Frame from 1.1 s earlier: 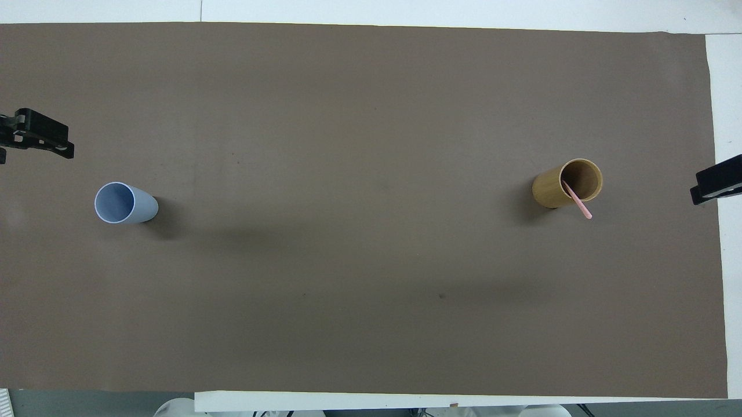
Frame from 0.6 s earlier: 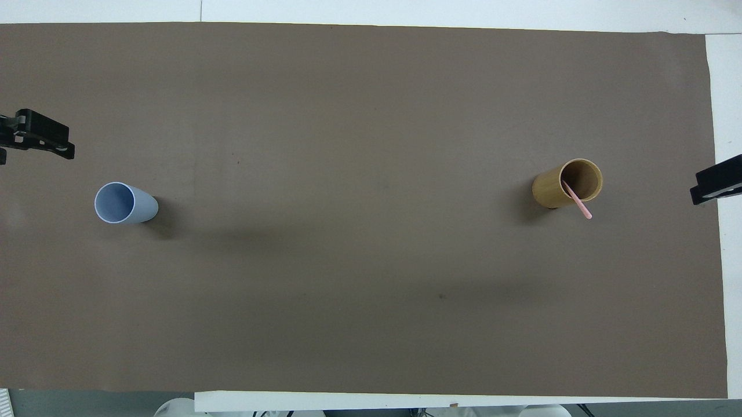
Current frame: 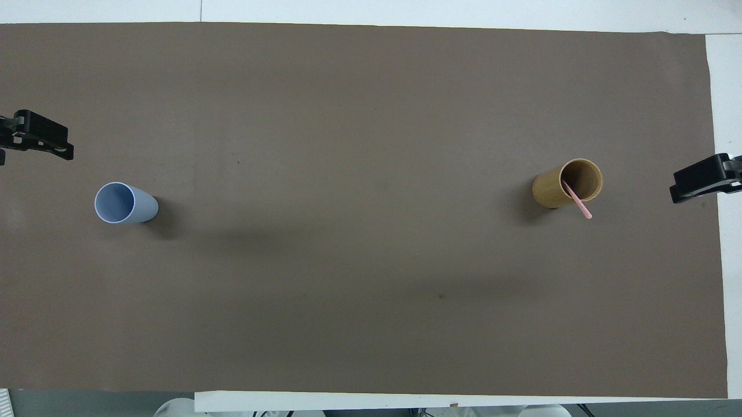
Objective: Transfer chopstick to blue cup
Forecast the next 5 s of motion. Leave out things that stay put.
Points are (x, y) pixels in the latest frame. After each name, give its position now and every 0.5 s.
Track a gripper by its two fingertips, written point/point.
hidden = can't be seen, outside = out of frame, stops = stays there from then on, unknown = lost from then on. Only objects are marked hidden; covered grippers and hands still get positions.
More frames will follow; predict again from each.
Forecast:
blue cup: (125, 203) (125, 203) (125, 203) (125, 203) (125, 203) (128, 210) (131, 215) (187, 217) (240, 216) (307, 207) (326, 213)
pink chopstick: (574, 196) (574, 196) (574, 196) (574, 196) (574, 196) (601, 197) (640, 201) (654, 215) (647, 218) (640, 219) (635, 219)
robot's left gripper: (64, 152)/outside (70, 155)/(7, 160) (97, 191)/(47, 197) (109, 207)/(63, 211) (107, 213)/(66, 216) (97, 217)/(90, 218) (101, 217)/(99, 217) (164, 217)/(161, 218) (215, 219)/(212, 219) (293, 211)/(290, 212) (308, 218)/(306, 219)
robot's right gripper: outside/(676, 195) (655, 181)/(600, 178) (608, 195)/(566, 188) (590, 219)/(558, 211) (585, 218)/(565, 213) (578, 218)/(574, 217) (649, 226)/(643, 225) (673, 246)/(667, 245) (660, 246)/(654, 245) (652, 247)/(646, 246) (648, 248)/(642, 246)

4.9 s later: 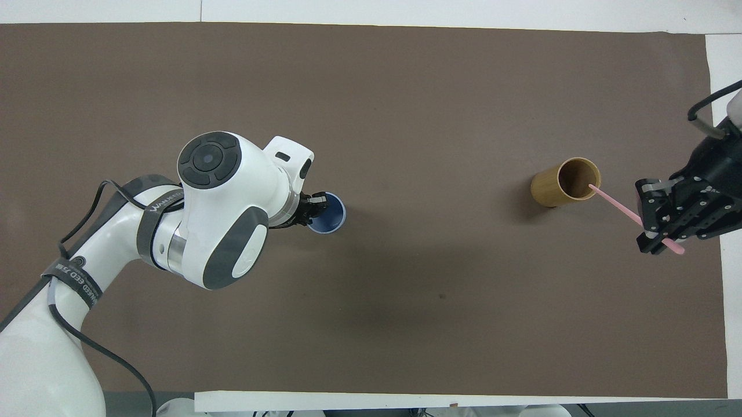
pink chopstick: (635, 219) (635, 219) (635, 219) (602, 212) (379, 214) (295, 223) (303, 225) (311, 226) stops
robot's left gripper: (305, 217)/(303, 218) (321, 221)/(300, 229) (320, 193)/(278, 210) (219, 163)/(167, 179) (57, 164)/outside (17, 162)/outside (10, 138)/outside (15, 135)/outside (21, 143)/outside (47, 147)/outside (44, 150)/outside
robot's right gripper: (648, 248)/(642, 246) (648, 248)/(641, 247) (648, 248)/(641, 247) (613, 242)/(607, 240) (360, 227)/(356, 222) (265, 236)/(262, 231) (281, 238)/(279, 233) (288, 239)/(286, 233) (312, 226)/(296, 189) (524, 177)/(472, 146) outside/(688, 166)

